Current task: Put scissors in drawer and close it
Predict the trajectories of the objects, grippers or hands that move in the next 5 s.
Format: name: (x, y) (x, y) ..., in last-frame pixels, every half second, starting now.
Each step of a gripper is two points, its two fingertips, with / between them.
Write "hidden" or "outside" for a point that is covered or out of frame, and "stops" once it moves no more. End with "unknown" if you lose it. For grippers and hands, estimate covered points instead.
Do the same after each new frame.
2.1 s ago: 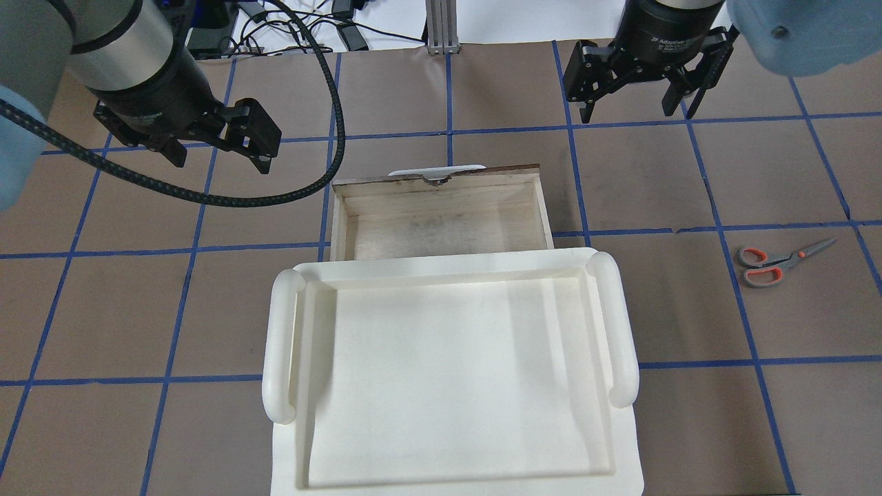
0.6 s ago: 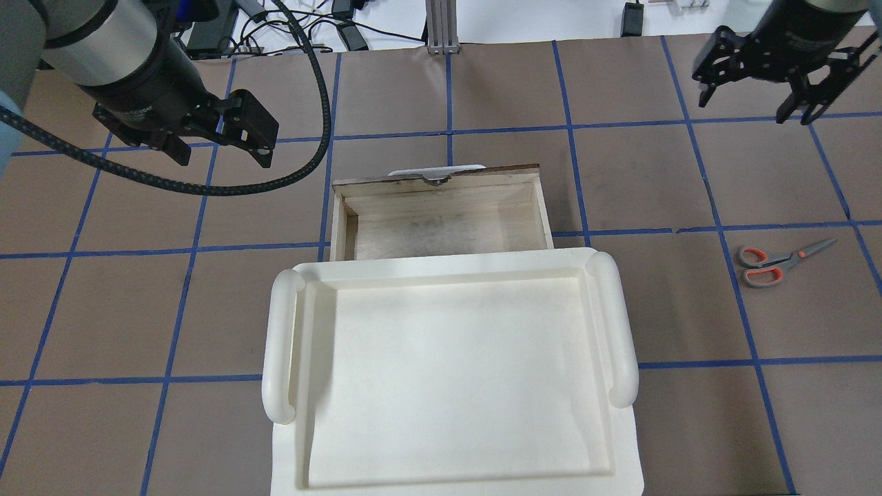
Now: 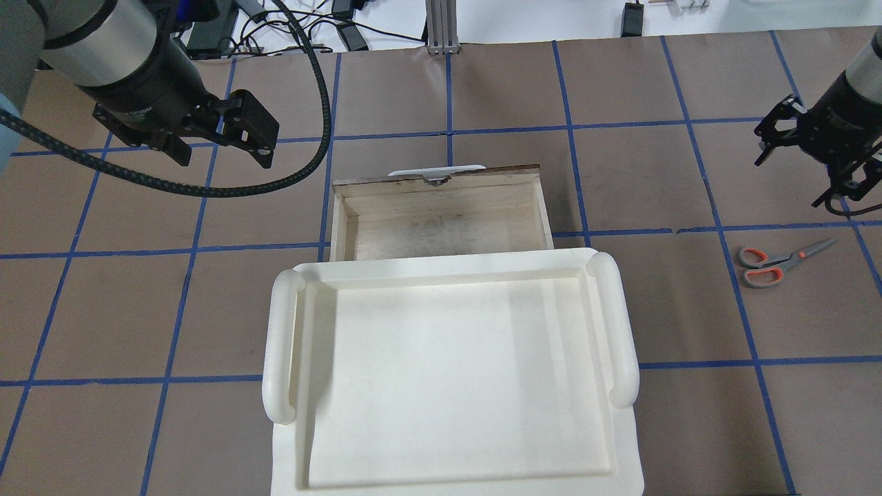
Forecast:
orange and grey scissors: (780, 262) (780, 262) (780, 262) (780, 262) (780, 262) (780, 262) (780, 262) (780, 261) (780, 258) (789, 240) (774, 204)
right gripper: (757, 164)/(816, 204) (785, 191)/(835, 231) (778, 212)/(814, 258) (787, 230)/(821, 274) (775, 231)/(808, 274) (773, 239)/(799, 278) (777, 245)/(795, 272) (780, 250)/(792, 268) (781, 249)/(790, 265) (790, 231)/(798, 246) (780, 193)/(789, 210)

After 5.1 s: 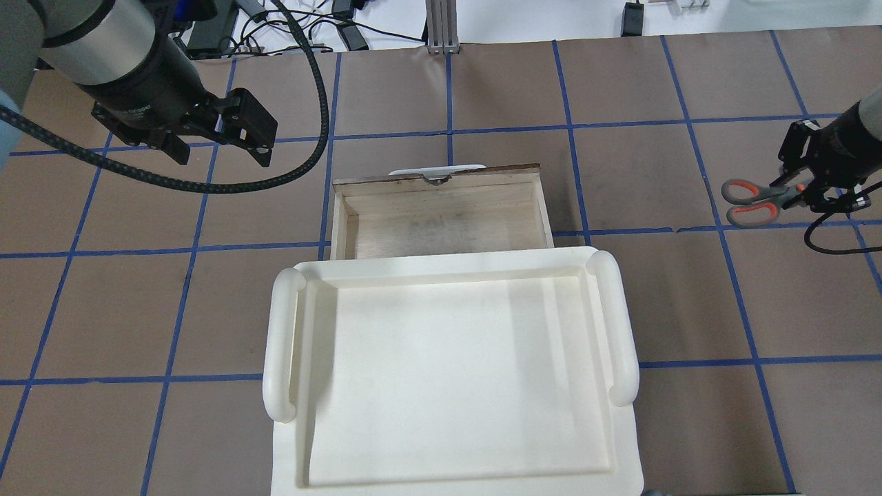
orange and grey scissors: (770, 197) (712, 179) (618, 177) (537, 188) (481, 205) (427, 222) (429, 234) (430, 246) (430, 255) (431, 261) (433, 262)
right gripper: (777, 186)/(787, 203) (719, 163)/(731, 182) (626, 159)/(637, 178) (546, 172)/(555, 190) (489, 192)/(497, 209) (434, 211)/(441, 228) (434, 224)/(440, 240) (434, 236)/(440, 253) (433, 244)/(440, 263) (429, 245)/(441, 272) (444, 224)/(465, 258)

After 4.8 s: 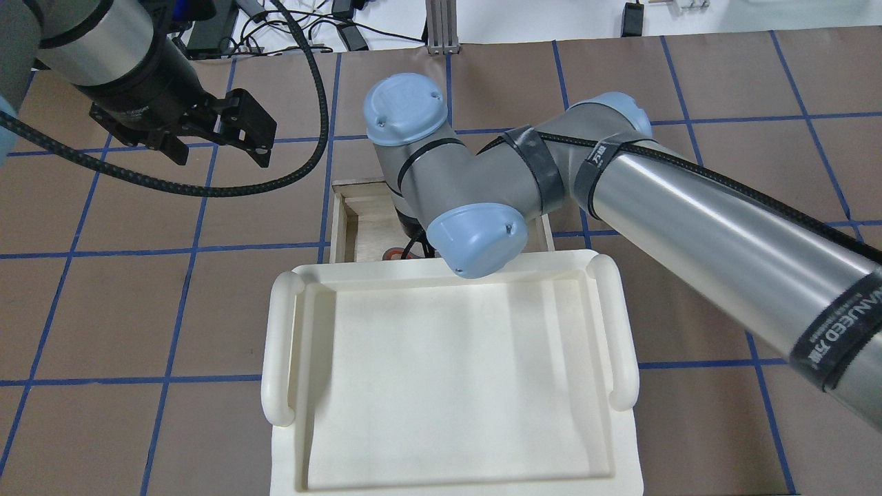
left gripper: (183, 163)/(265, 165) (188, 159)/(269, 162) (192, 155)/(273, 158) (229, 128)/(303, 128) (298, 115)/(365, 113) (353, 125)/(414, 121) (377, 143)/(438, 139) (392, 162)/(457, 158) (401, 170)/(465, 166) (405, 169)/(467, 165) (409, 169)/(468, 164)
right gripper: (429, 242)/(442, 276) (472, 190)/(504, 227) (515, 137)/(566, 179) (581, 121)/(665, 146) (598, 125)/(684, 122) (591, 124)/(678, 125) (590, 129)/(676, 130) (592, 135)/(678, 133) stops

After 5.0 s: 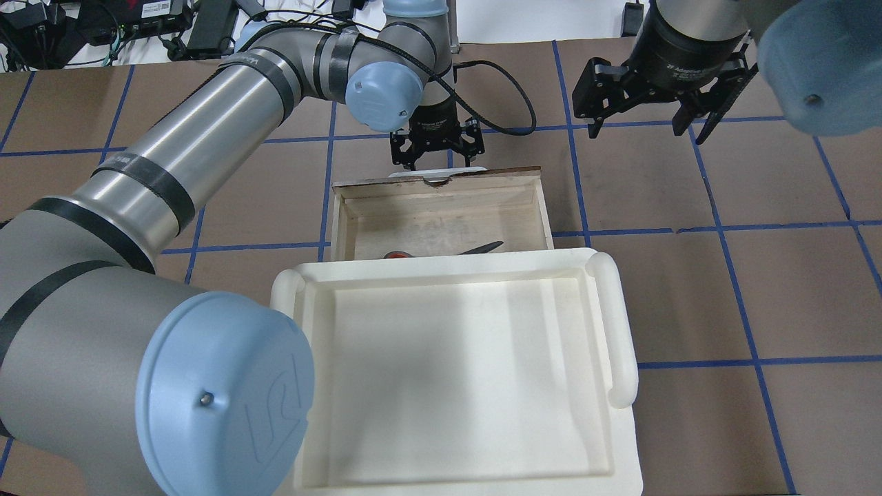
wooden drawer with white handle: (441, 226) (441, 231) (441, 236) (440, 244) (440, 266) (442, 295) hidden hidden hidden hidden hidden
left gripper: (409, 168)/(469, 164) (405, 173)/(467, 168) (401, 178)/(465, 173) (398, 186)/(462, 179) (398, 205)/(463, 198) (392, 234)/(457, 228) (388, 253)/(456, 248) (392, 248)/(458, 243) (398, 234)/(461, 227) (354, 202)/(421, 200) (292, 164)/(366, 169)

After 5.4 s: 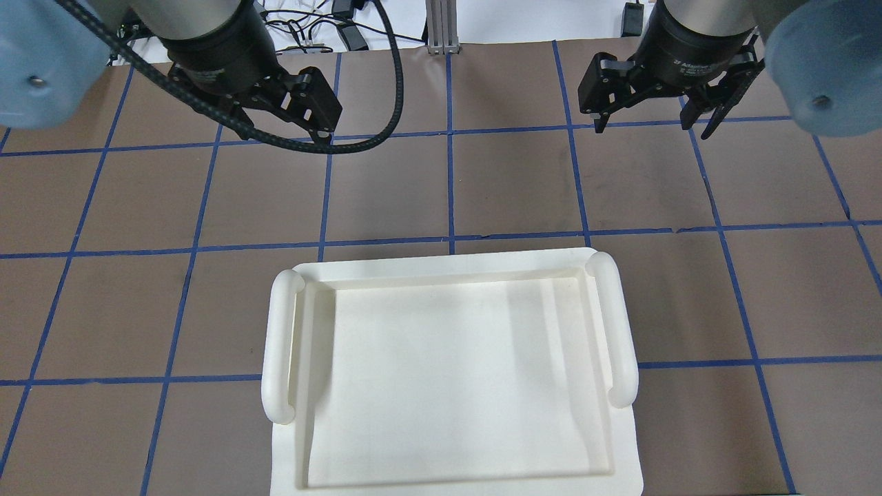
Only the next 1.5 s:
left gripper: (245, 136)/(325, 146) (193, 179)/(275, 179) (188, 186)/(271, 181) (189, 189)/(271, 181)

